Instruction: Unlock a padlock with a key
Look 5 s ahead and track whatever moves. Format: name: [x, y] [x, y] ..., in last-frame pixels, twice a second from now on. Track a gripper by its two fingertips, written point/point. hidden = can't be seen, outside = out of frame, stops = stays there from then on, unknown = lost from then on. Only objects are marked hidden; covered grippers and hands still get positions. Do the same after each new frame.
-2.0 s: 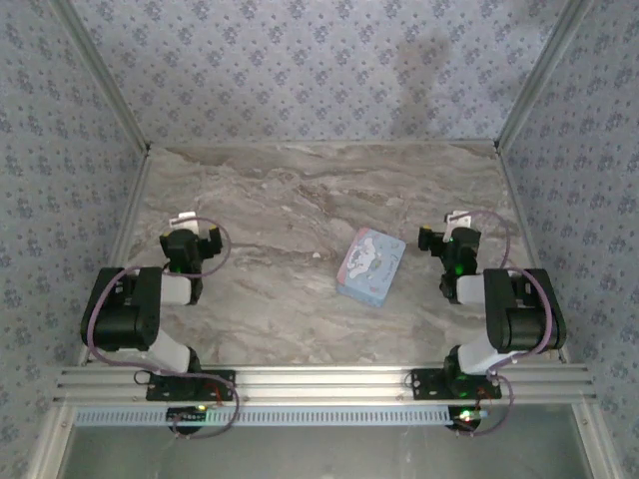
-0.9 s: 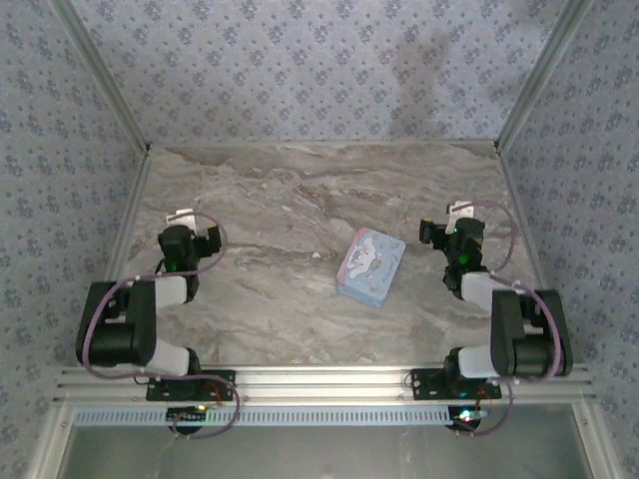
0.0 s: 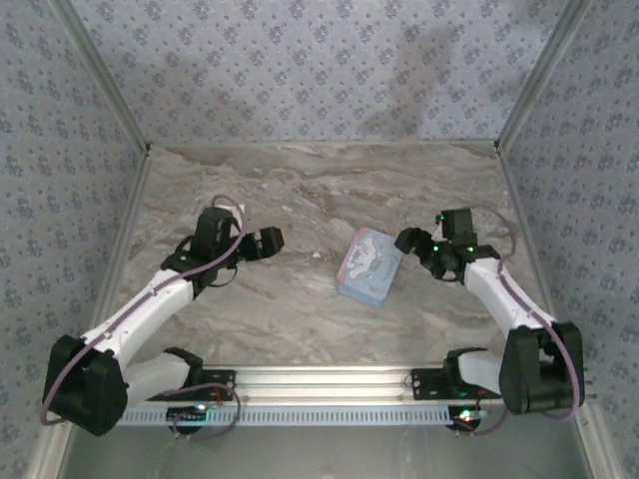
blue cartoon tin box: [370, 266] [359, 260] [355, 259] [355, 259] [354, 258] [349, 253] [344, 248] [343, 246] stops
small padlock: hidden [330, 264] [327, 265] [327, 265] [329, 266] [335, 271] [340, 274] stops
robot's left gripper: [252, 240]/[279, 234] [262, 253]/[290, 248] [292, 220]/[318, 217] [338, 204]/[358, 203] [349, 222]/[362, 223] [330, 232]/[343, 232] [312, 241]/[326, 239] [304, 238]/[320, 235] [283, 220]/[297, 218] stops
robot's right gripper: [399, 244]/[421, 259] [362, 228]/[384, 239] [367, 235]/[392, 246] [364, 288]/[387, 300] [357, 278]/[373, 290] [368, 265]/[381, 277] [363, 231]/[375, 239] [361, 229]/[377, 239] [382, 225]/[400, 233] [399, 253]/[418, 261] [404, 256]/[422, 265]

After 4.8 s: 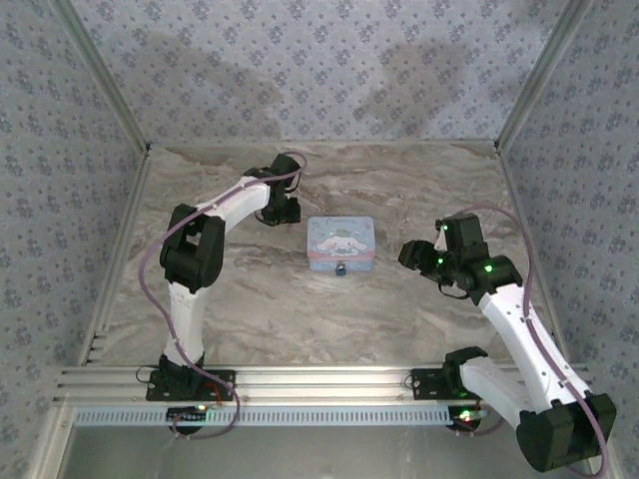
small silver keys on a ring: hidden hidden hidden [294, 220] [294, 220] hidden hidden hidden hidden hidden [358, 211]
robot's left gripper: [283, 220]/[293, 219] [285, 225]/[291, 224] [288, 224]/[289, 223] [288, 221]/[288, 221] [285, 194]/[293, 193] [281, 226]/[297, 226] [285, 223]/[296, 223] [289, 225]/[292, 225] [288, 225]/[289, 225] [294, 205]/[295, 205] [338, 204]/[338, 204]
robot's right gripper: [403, 257]/[422, 265] [408, 256]/[426, 265] [408, 262]/[425, 272] [407, 267]/[425, 277] [395, 255]/[411, 263] [397, 262]/[414, 269] [399, 263]/[416, 271] [401, 261]/[418, 270] [401, 261]/[417, 269] [394, 253]/[409, 261] [368, 233]/[378, 232]

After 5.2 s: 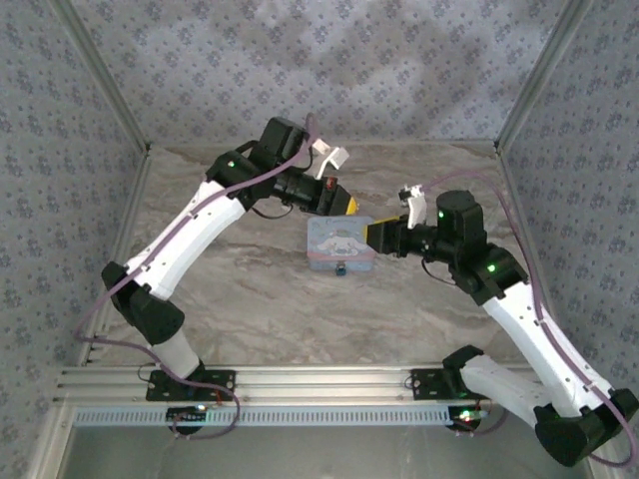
small silver keys on a ring: [358, 211] [363, 217] [364, 217] [369, 214] [374, 211] [374, 204] [375, 200] [375, 200] [374, 201] [374, 202] [372, 207]
robot's left gripper: [352, 208]/[352, 208] [358, 216]/[358, 216] [361, 215]/[361, 215] [356, 214]/[365, 216] [336, 207]/[346, 209] [350, 200]/[353, 201] [361, 205]/[363, 207] stops
robot's right gripper: [363, 230]/[374, 226] [363, 224]/[373, 218] [363, 221]/[365, 220] [365, 222]/[366, 221] [373, 219]/[373, 219] [371, 210]/[371, 210] [373, 206]/[373, 206] [372, 207]/[372, 207] [372, 208]/[372, 208] [372, 209]/[372, 209] [369, 214]/[369, 214]

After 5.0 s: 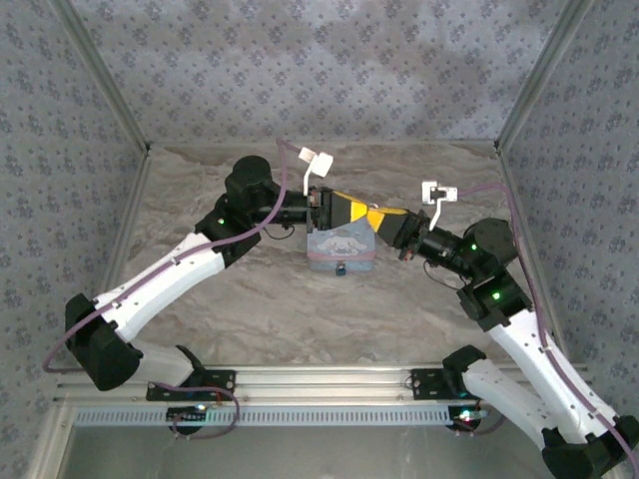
small silver keys on a ring: [372, 207] [372, 208] [372, 210] [368, 227] [355, 251] [352, 257] [352, 259] [353, 261] [357, 264] [357, 260] [356, 258]
robot's left gripper: [365, 205]/[366, 206] [366, 206]/[366, 206] [365, 209]/[365, 209] [362, 224]/[362, 224] [342, 254]/[343, 255] [348, 255]/[348, 255] [348, 257]/[349, 257] [349, 256]/[350, 256] [350, 255]/[351, 255] [353, 252]/[354, 253] [353, 250]/[354, 250]
robot's right gripper: [369, 214]/[369, 214] [372, 213]/[372, 213] [384, 215]/[390, 212] [388, 211]/[397, 209] [376, 244]/[384, 244] [356, 256]/[363, 252] [357, 253]/[363, 248] [358, 255]/[362, 251] [359, 259]/[367, 254] [358, 259]/[365, 252] [358, 259]/[358, 258]

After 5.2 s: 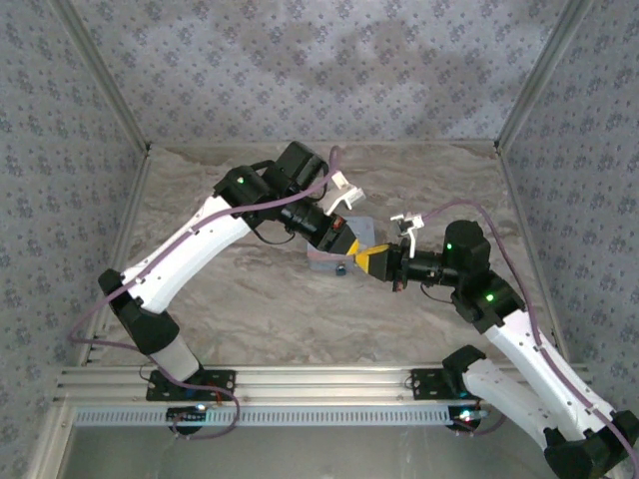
small silver keys on a ring: [355, 257] [361, 245] [367, 233] [372, 223] [373, 222] [370, 223] [360, 222] [357, 209] [358, 207] [355, 209] [352, 210]
robot's left gripper: [354, 248]/[354, 248] [341, 228]/[353, 233] [346, 220]/[363, 219] [358, 219]/[372, 216] [366, 221]/[372, 220] [369, 220]/[369, 220] [355, 209]/[355, 209] [351, 193]/[352, 193] [354, 193]/[354, 193] [352, 193]/[352, 194] [348, 191]/[348, 192]
robot's right gripper: [358, 259]/[358, 258] [367, 250]/[367, 249] [375, 233]/[375, 232] [370, 232]/[371, 231] [370, 230]/[371, 230] [365, 236]/[377, 228] [387, 211]/[396, 209] [371, 195]/[374, 198] [359, 194]/[357, 198] [357, 197]/[355, 199] [356, 201]/[354, 204]

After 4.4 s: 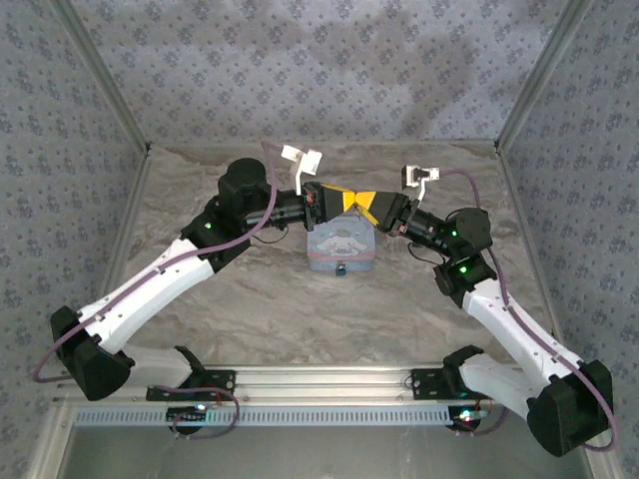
robot's right gripper: [357, 197]/[355, 199] [356, 201]/[354, 203] [353, 204]/[351, 205] [352, 206]/[352, 206] [356, 211]/[356, 211] [356, 212]/[356, 212] [358, 211]/[358, 211] [353, 214]/[354, 214] [352, 215]/[352, 215] [358, 212]/[358, 212] [358, 212]/[358, 212]

